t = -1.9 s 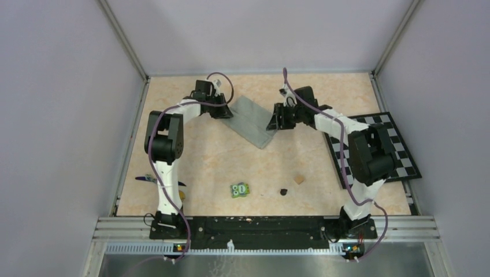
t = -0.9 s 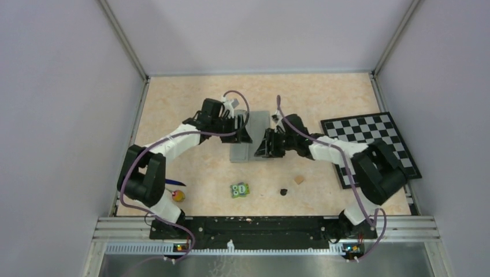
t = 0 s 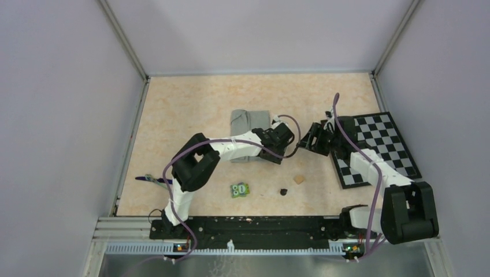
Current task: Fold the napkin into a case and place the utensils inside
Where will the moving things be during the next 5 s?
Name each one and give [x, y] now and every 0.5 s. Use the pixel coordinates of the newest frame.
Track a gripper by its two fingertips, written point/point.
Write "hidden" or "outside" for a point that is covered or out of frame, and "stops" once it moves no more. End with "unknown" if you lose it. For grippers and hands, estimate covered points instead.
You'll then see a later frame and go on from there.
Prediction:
robot's left gripper: [262, 155]/[276, 160] [266, 156]/[266, 156] [262, 152]/[262, 152] [265, 153]/[265, 153] [264, 152]/[275, 155] [247, 130]/[249, 129] [252, 133]/[252, 133] [251, 131]/[251, 131] [241, 131]/[247, 129] [234, 139]/[237, 138] [237, 138]/[237, 138]
robot's right gripper: [298, 144]/[308, 148] [287, 142]/[297, 148] [268, 134]/[274, 144] [268, 125]/[272, 132] [270, 128]/[270, 128] [271, 125]/[271, 125] [265, 122]/[265, 122] [245, 122]/[245, 122] [247, 122]/[247, 122] [244, 123]/[244, 123] [237, 129]/[237, 129]

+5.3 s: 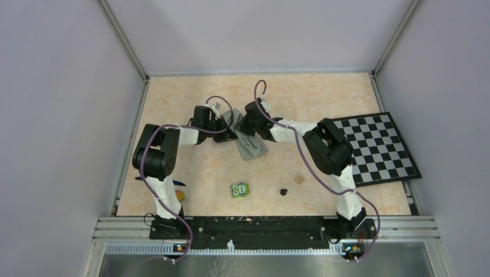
robot's left gripper: [237, 137]/[237, 137] [237, 137]/[237, 137] [236, 138]/[238, 137] [225, 141]/[236, 136] [232, 137]/[238, 135] [232, 138]/[235, 137] [233, 138]/[235, 137] [233, 138]/[235, 138] [233, 138]/[234, 138] [220, 136]/[230, 133] [221, 122]/[227, 122]
robot's right gripper: [236, 128]/[236, 128] [232, 124]/[232, 124] [232, 127]/[233, 127] [232, 127]/[232, 127] [232, 127]/[232, 127] [233, 120]/[243, 124] [233, 114]/[241, 114] [229, 119]/[238, 118] [230, 117]/[237, 117] [233, 116]/[233, 116] [235, 116]/[235, 116]

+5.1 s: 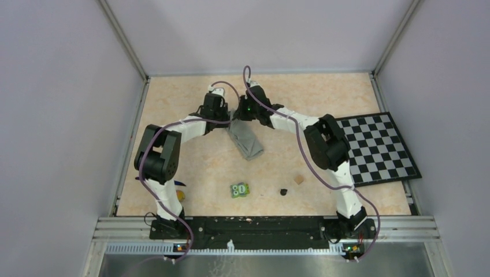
robot's right gripper: [235, 116]/[235, 116] [235, 116]/[235, 116] [234, 116]/[235, 116] [229, 117]/[230, 118] [229, 121]/[229, 121] [228, 122]/[228, 122] [236, 124]/[236, 124] [231, 123]/[232, 123] [225, 128]/[228, 128] [226, 122]/[231, 122] [224, 122]/[225, 122]

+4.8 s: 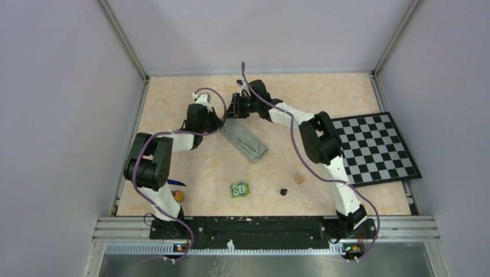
gray cloth napkin: [243, 141] [243, 142] [243, 142] [243, 143] [243, 145] [242, 144] [244, 145] [248, 146] [249, 146] [250, 146] [253, 146]
robot's left gripper: [223, 122]/[223, 122] [222, 123]/[222, 123] [222, 124]/[222, 124] [222, 123]/[222, 123] [223, 126]/[223, 126] [223, 126]/[223, 126] [222, 126]/[226, 125] [215, 130]/[218, 128] [220, 137]/[222, 136] [222, 135]/[224, 134] [224, 136]/[228, 134]
robot's right gripper: [223, 118]/[226, 118] [223, 123]/[223, 123] [220, 127]/[220, 127] [220, 127]/[222, 128] [228, 130]/[231, 131] [220, 130]/[221, 130] [223, 128]/[226, 130] [228, 131]/[229, 131] [230, 129]/[232, 129] [232, 130]/[232, 130] [227, 132]/[227, 132]

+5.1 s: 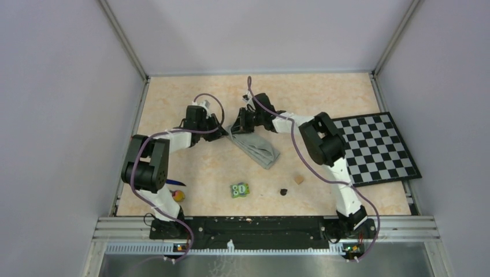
robot's left gripper: [224, 135]/[228, 134] [224, 136]/[227, 135] [225, 135]/[229, 134] [227, 136]/[230, 135] [235, 138]/[238, 137] [237, 134]/[239, 133] [242, 132]/[243, 131] [243, 134]/[243, 134] [234, 137]/[239, 134] [249, 163]/[250, 161] [251, 159]/[251, 159]
robot's right gripper: [230, 132]/[230, 133] [238, 132]/[238, 132] [229, 134]/[229, 134] [240, 130]/[240, 130] [239, 138]/[239, 138] [239, 136]/[239, 136] [247, 140]/[254, 137] [255, 155]/[263, 148] [259, 154]/[259, 153] [256, 154]/[256, 154] [252, 158]/[253, 157]

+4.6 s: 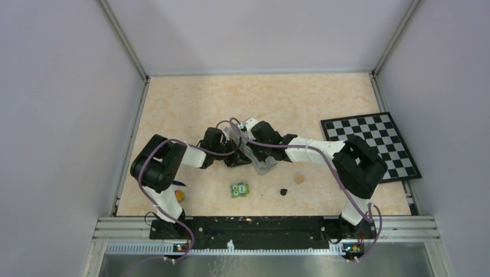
gray cloth napkin: [253, 149] [253, 149] [253, 149] [254, 148] [253, 148] [252, 148] [251, 147] [250, 150] [246, 153] [239, 157] [238, 159]
robot's left gripper: [251, 161]/[251, 161] [250, 160]/[250, 159] [240, 139]/[240, 139] [246, 143]/[246, 143] [245, 143]/[245, 143] [245, 143]/[245, 143] [240, 132]/[245, 128] [196, 121]/[203, 115] [195, 129]/[201, 123] [195, 134]/[201, 128] [196, 134]/[201, 129]
robot's right gripper: [255, 154]/[255, 154] [252, 158]/[253, 158] [250, 160]/[254, 157] [252, 156]/[258, 153] [244, 154]/[246, 154] [256, 168]/[259, 168] [249, 159]/[259, 149] [245, 157]/[253, 148] [243, 154]/[248, 150] [244, 154]/[244, 154] [237, 156]/[238, 156]

